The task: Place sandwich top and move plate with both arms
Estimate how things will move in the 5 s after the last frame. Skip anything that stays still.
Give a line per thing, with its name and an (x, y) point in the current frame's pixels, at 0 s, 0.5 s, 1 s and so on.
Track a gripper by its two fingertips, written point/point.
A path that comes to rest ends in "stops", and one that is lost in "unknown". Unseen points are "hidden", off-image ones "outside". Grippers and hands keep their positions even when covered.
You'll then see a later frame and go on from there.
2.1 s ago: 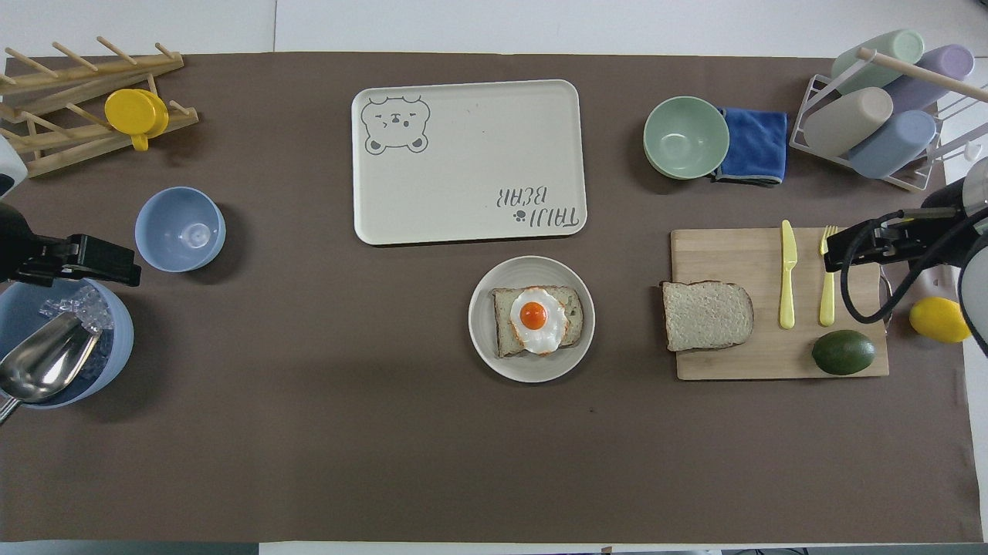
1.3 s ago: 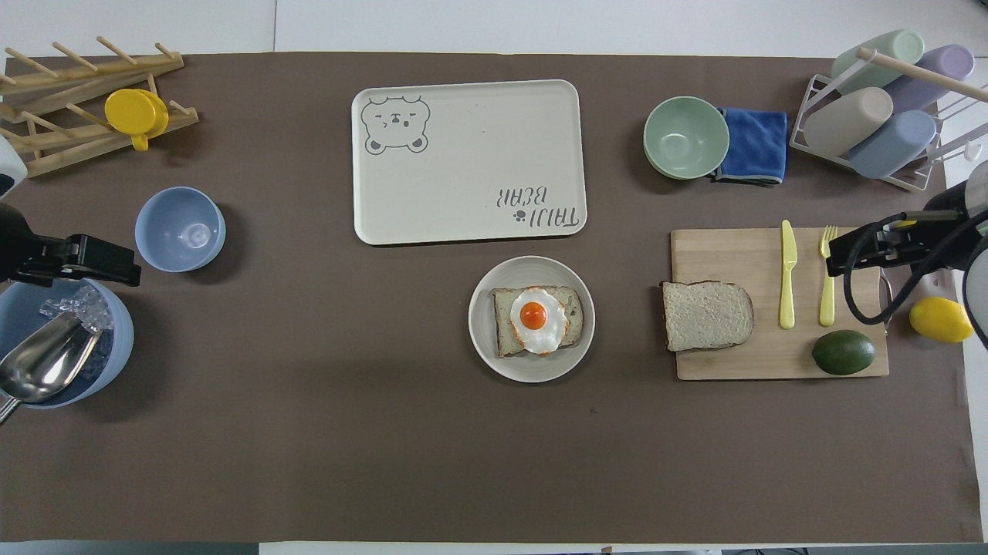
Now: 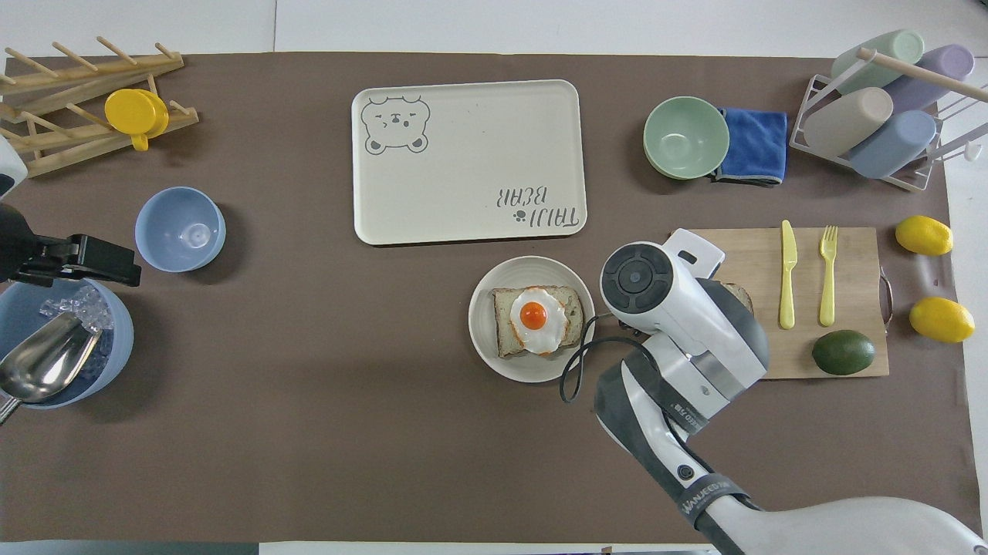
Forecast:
plain bread slice: (707, 315) (707, 315) (710, 314) (686, 312) (627, 310) (565, 310) (554, 308) (544, 313) stops
robot's left gripper: (131, 274)/(48, 276) (131, 274)/(48, 276) (131, 274)/(48, 276) (131, 274)/(48, 276) (131, 274)/(48, 276) (129, 274)/(46, 276) (129, 273)/(46, 275) (132, 271)/(50, 273) (147, 270)/(67, 274) (172, 268)/(95, 273) (308, 262)/(243, 272)
robot's right gripper: (705, 308)/(647, 318) (704, 314)/(648, 326) (708, 313)/(663, 324) (695, 314)/(675, 319) (637, 306)/(629, 308) (571, 309)/(564, 311) (544, 308)/(537, 311) (527, 318)/(520, 320) (520, 320)/(506, 324) (562, 285)/(501, 294) (783, 276)/(705, 267)

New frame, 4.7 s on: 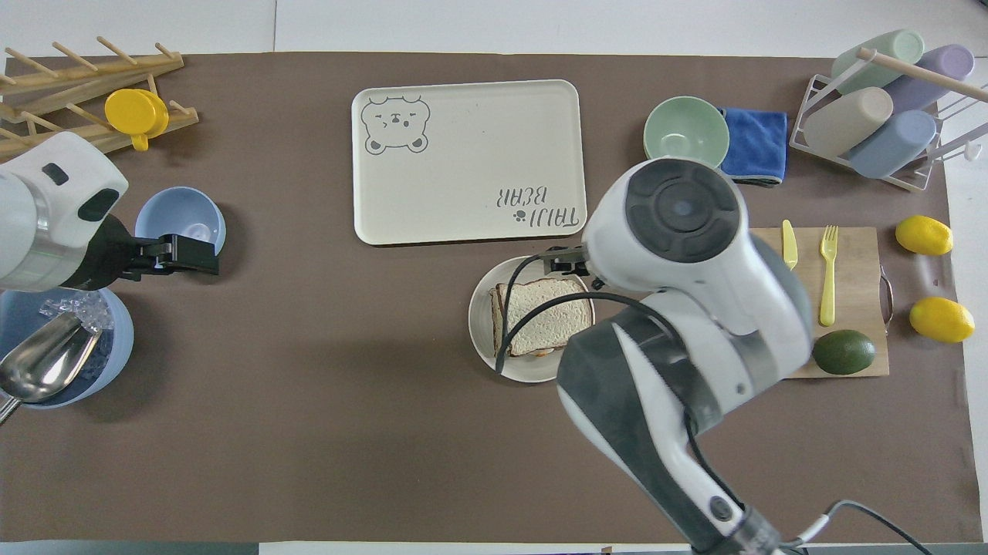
plain bread slice: (545, 315) (545, 315) (545, 315) (545, 315) (545, 315) (543, 315) (544, 314) (521, 259) (484, 193) (476, 163) (492, 160)
round white plate: (531, 319) (531, 319) (531, 319) (531, 319) (531, 319) (529, 319) (530, 318) (508, 268) (472, 205) (463, 174) (480, 170)
bread slice with fried egg: (537, 321) (537, 321) (537, 321) (537, 321) (537, 321) (535, 322) (535, 320) (512, 269) (475, 207) (467, 175) (484, 170)
robot's left gripper: (209, 264)/(137, 270) (375, 268)/(314, 276) (456, 299)/(402, 304) (479, 323)/(428, 327) (484, 327)/(446, 332) (476, 327)/(461, 329) (473, 329)/(471, 329) (461, 292)/(459, 293) (388, 201)/(386, 202) (414, 177)/(412, 177) (425, 183)/(423, 184)
robot's right gripper: (630, 263)/(562, 267) (844, 287)/(764, 278) (864, 277)/(787, 270) (873, 283)/(794, 278) (890, 283)/(812, 276) (897, 282)/(818, 274) (946, 267)/(865, 258) (966, 264)/(886, 259) stops

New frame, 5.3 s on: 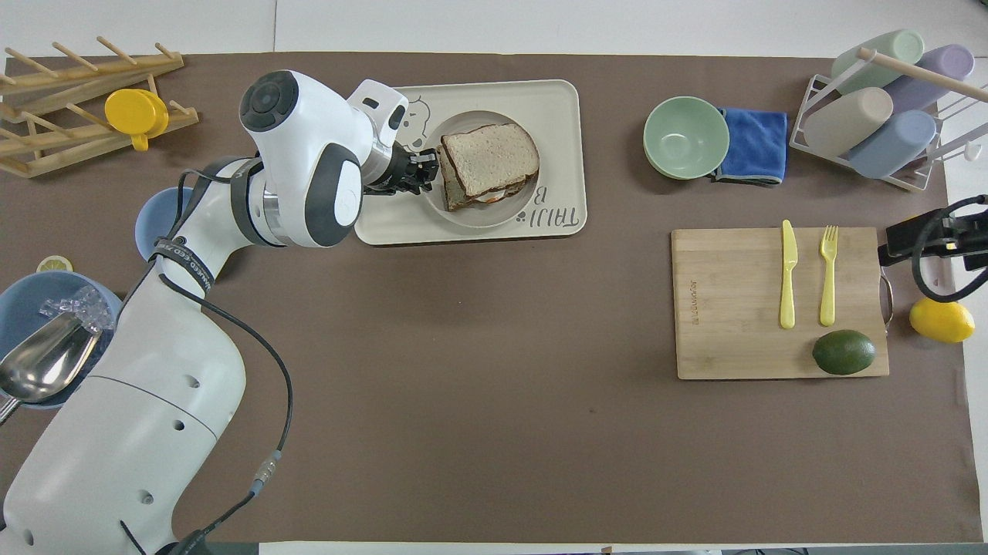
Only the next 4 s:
robot's left gripper: (427, 181)/(417, 185) (419, 162)/(373, 181) (310, 142)/(255, 165) (218, 159)/(154, 183) (137, 220)/(60, 243) (122, 289)/(39, 300) (111, 262)/(28, 272) (117, 262)/(33, 269) (109, 258)/(24, 263)

